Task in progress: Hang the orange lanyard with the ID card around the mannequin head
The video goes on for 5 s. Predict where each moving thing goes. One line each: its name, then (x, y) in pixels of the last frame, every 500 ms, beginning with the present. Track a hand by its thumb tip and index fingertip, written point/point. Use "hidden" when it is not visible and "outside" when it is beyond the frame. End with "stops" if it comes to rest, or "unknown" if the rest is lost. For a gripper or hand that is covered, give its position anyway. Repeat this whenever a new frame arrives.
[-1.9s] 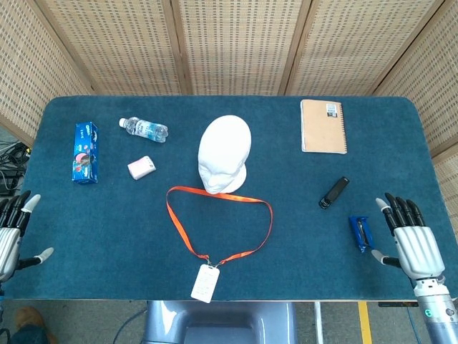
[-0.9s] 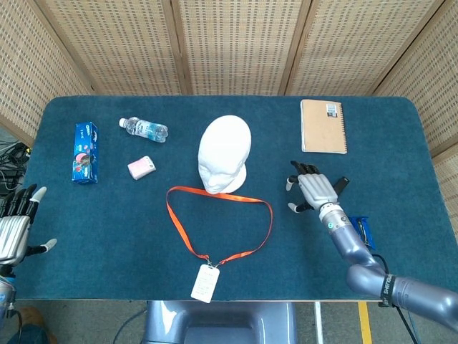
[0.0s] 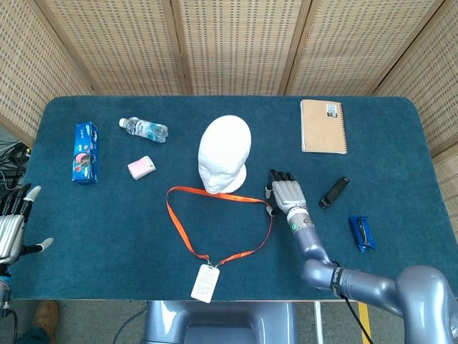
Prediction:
orange lanyard with ID card: (214, 242) (214, 242) (214, 242) (214, 242) (214, 242) (214, 242) (214, 243) (213, 245) (212, 246) (209, 236) (214, 200)
left robot hand: (52, 239)/(39, 187) (52, 239)/(40, 186) (61, 235)/(52, 183) (116, 206)/(118, 170) (158, 191)/(164, 178) (172, 191)/(177, 182) (176, 193)/(178, 187) (174, 193)/(176, 189) (169, 199)/(172, 194) (164, 187)/(166, 182) (160, 161)/(162, 157)
right robot hand: (268, 208)/(267, 197) (268, 205)/(268, 200) (266, 205)/(266, 201) (263, 205)/(264, 201) (263, 205)/(263, 201) (263, 205)/(263, 201) (265, 206)/(265, 201) (261, 207)/(261, 203) (257, 209)/(256, 205) (254, 190)/(254, 185) (263, 161)/(263, 157)

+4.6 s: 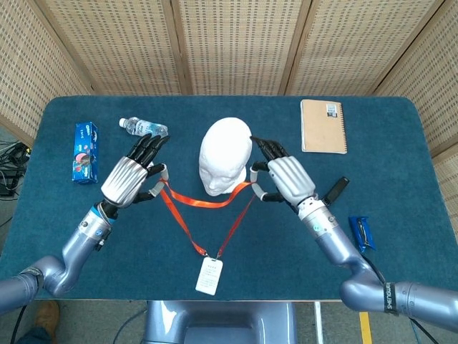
orange lanyard with ID card: (208, 233) (216, 192) (225, 167) (229, 161) (235, 169) (242, 182) stops
left robot hand: (162, 183)/(165, 179) (159, 155)/(161, 151) (165, 132)/(167, 128) (173, 121)/(173, 96) (174, 120)/(164, 68) (156, 138)/(148, 80) (137, 183)/(141, 133) (155, 216)/(175, 193) (190, 224)/(210, 205) (215, 219)/(230, 202) (223, 222)/(238, 208)
right robot hand: (253, 185)/(253, 181) (265, 155)/(266, 151) (273, 128)/(274, 124) (271, 119)/(274, 103) (272, 122)/(281, 80) (296, 137)/(305, 86) (335, 183)/(340, 133) (369, 235)/(378, 184) (374, 244)/(381, 194) (378, 244)/(387, 194) (376, 242)/(386, 193)

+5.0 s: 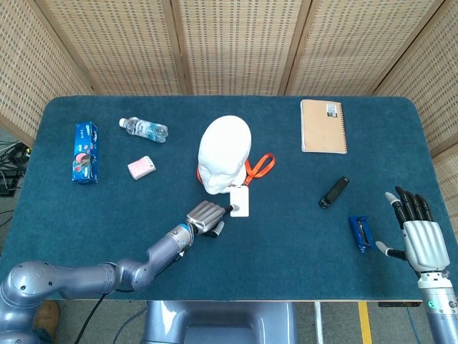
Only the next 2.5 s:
orange lanyard with ID card: (243, 184) (242, 192) (237, 203) (233, 210) stops
left robot hand: (223, 222)/(238, 208) (218, 233)/(234, 220) (210, 246)/(227, 234) (204, 258)/(222, 248) (186, 238)/(206, 224) (121, 220)/(131, 180)
right robot hand: (376, 242)/(386, 193) (376, 243)/(385, 193) (375, 243)/(385, 193) (375, 243)/(384, 193) (372, 243)/(381, 194) (368, 245)/(375, 196)

